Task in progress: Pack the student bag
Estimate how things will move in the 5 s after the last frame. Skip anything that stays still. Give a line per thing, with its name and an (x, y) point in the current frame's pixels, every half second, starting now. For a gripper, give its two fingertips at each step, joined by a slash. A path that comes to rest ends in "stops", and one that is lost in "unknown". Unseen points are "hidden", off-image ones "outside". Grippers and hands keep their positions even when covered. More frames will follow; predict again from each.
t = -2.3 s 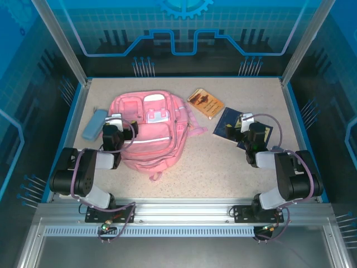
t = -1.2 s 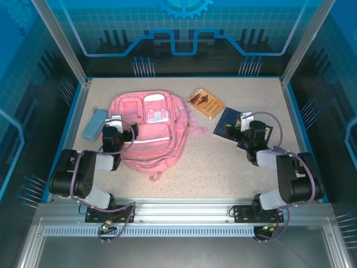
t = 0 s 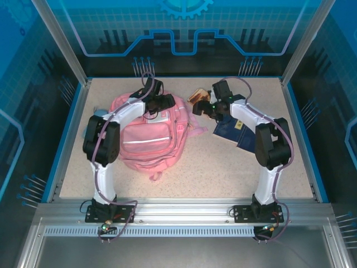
pink backpack: (150, 131) (159, 135) (167, 137) (164, 136) (159, 131) (157, 127) stops
robot's left gripper: (158, 109)/(171, 103) (176, 112)/(182, 112) (182, 119)/(191, 120) (156, 145)/(164, 144) (153, 131)/(161, 129) (166, 129)/(175, 129) (168, 128)/(174, 129) (170, 122)/(170, 122) (165, 115)/(165, 115) stops
robot's right gripper: (195, 112)/(209, 116) (195, 114)/(207, 118) (202, 128)/(210, 131) (195, 126)/(201, 128) (189, 115)/(198, 118) (202, 124)/(214, 126) (201, 124)/(213, 126) (199, 126)/(214, 125) (194, 128)/(198, 127) (191, 133)/(195, 131) (191, 131)/(194, 129)

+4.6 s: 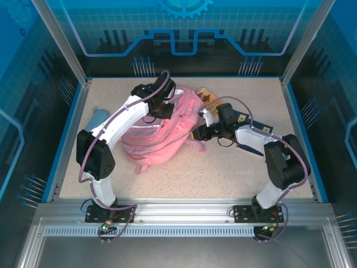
robot's left gripper: (164, 114)/(164, 114) (163, 112)/(163, 112) (162, 111)/(162, 111) (161, 111)/(162, 111) (162, 111)/(162, 111) (162, 109)/(162, 109) (163, 108)/(164, 108) (166, 108)/(167, 108) stops
robot's right gripper: (191, 134)/(194, 133) (191, 130)/(195, 127) (194, 134)/(199, 130) (190, 135)/(194, 132) (192, 131)/(192, 130) (190, 134)/(191, 134) (187, 142)/(190, 139) (192, 142)/(195, 140) (193, 136)/(196, 134) (192, 135)/(192, 134) (191, 143)/(191, 143)

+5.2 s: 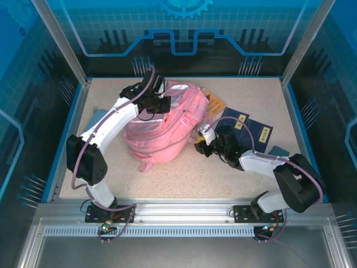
robot's left gripper: (167, 108)/(167, 108) (161, 110)/(161, 110) (160, 110)/(160, 110) (160, 110)/(160, 110) (160, 110)/(160, 110) (161, 108)/(161, 108) (166, 109)/(166, 109) (167, 110)/(167, 110) (167, 110)/(169, 109) (164, 115)/(176, 117) (165, 126)/(174, 129)
robot's right gripper: (195, 143)/(198, 139) (192, 139)/(196, 134) (187, 138)/(191, 133) (185, 137)/(190, 132) (186, 135)/(187, 134) (183, 141)/(183, 140) (186, 144)/(186, 143) (183, 145)/(183, 145) (197, 130)/(197, 129) (198, 126)/(198, 126) (197, 127)/(197, 126)

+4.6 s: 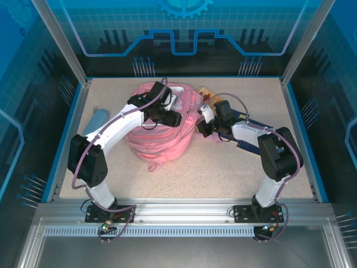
pink backpack: (163, 122) (163, 120) (163, 118) (167, 118) (173, 118) (174, 116) (174, 116) (174, 116) (173, 117) (173, 117) (170, 117)
orange paperback book: (208, 102) (208, 101) (209, 100) (211, 98) (214, 93) (215, 91) stops
robot's left gripper: (166, 119)/(177, 122) (166, 128)/(173, 131) (170, 125)/(170, 125) (173, 126)/(173, 126) (169, 113)/(179, 115) (175, 123)/(184, 130) (181, 125)/(181, 125) (181, 121)/(182, 121) (181, 119)/(181, 119) (181, 118)/(181, 118) (171, 115)/(181, 118)
robot's right gripper: (197, 126)/(198, 126) (197, 127)/(197, 127) (195, 133)/(195, 132) (187, 145)/(187, 145) (207, 129)/(207, 128) (209, 123)/(209, 123) (209, 125)/(209, 125) (196, 142)/(196, 142) (196, 137)/(205, 136) (200, 119)/(209, 124) (197, 124)/(197, 124)

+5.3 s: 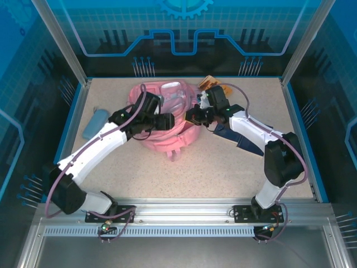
pink backpack: (166, 116) (160, 114) (160, 114) (160, 114) (170, 115) (173, 118) (173, 118) (175, 116) (175, 114) (169, 114) (168, 115)
robot's left gripper: (158, 122)/(171, 121) (166, 139)/(175, 137) (166, 138)/(170, 137) (163, 140)/(163, 140) (157, 141)/(157, 141) (177, 147)/(177, 147) (177, 148)/(177, 148) (155, 143)/(155, 143) (144, 131)/(145, 131) (124, 121)/(130, 119) (145, 118)/(155, 114)
robot's right gripper: (184, 119)/(185, 119) (175, 118)/(176, 118) (175, 118)/(175, 118) (182, 119)/(182, 120) (199, 116)/(204, 119) (193, 128)/(202, 137) (198, 137)/(198, 137) (201, 135)/(202, 135) (196, 130)/(199, 132) (204, 126)/(217, 132) (217, 121)/(229, 126)

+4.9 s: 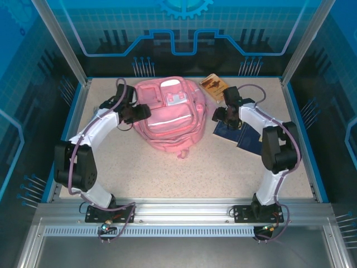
pink backpack: (168, 114) (167, 115) (153, 120) stops
navy book with yellow label: (231, 125) (231, 126) (219, 137) (213, 143) (213, 143) (212, 144) (211, 143) (213, 139) (215, 133) (213, 133) (211, 132)
robot's left gripper: (136, 118)/(147, 114) (154, 121)/(162, 117) (132, 123)/(142, 118) (156, 120)/(168, 116) (195, 139)/(205, 139) (199, 142)/(207, 144) (198, 142)/(205, 144) (188, 133)/(201, 132) (196, 140)/(209, 137) (195, 140)/(207, 133) (197, 133)/(206, 126)
robot's right gripper: (216, 120)/(229, 125) (215, 128)/(227, 133) (203, 141)/(215, 144) (213, 138)/(225, 142) (221, 146)/(231, 149) (220, 147)/(226, 149) (224, 146)/(224, 146) (222, 138)/(222, 138) (222, 131)/(223, 132) stops

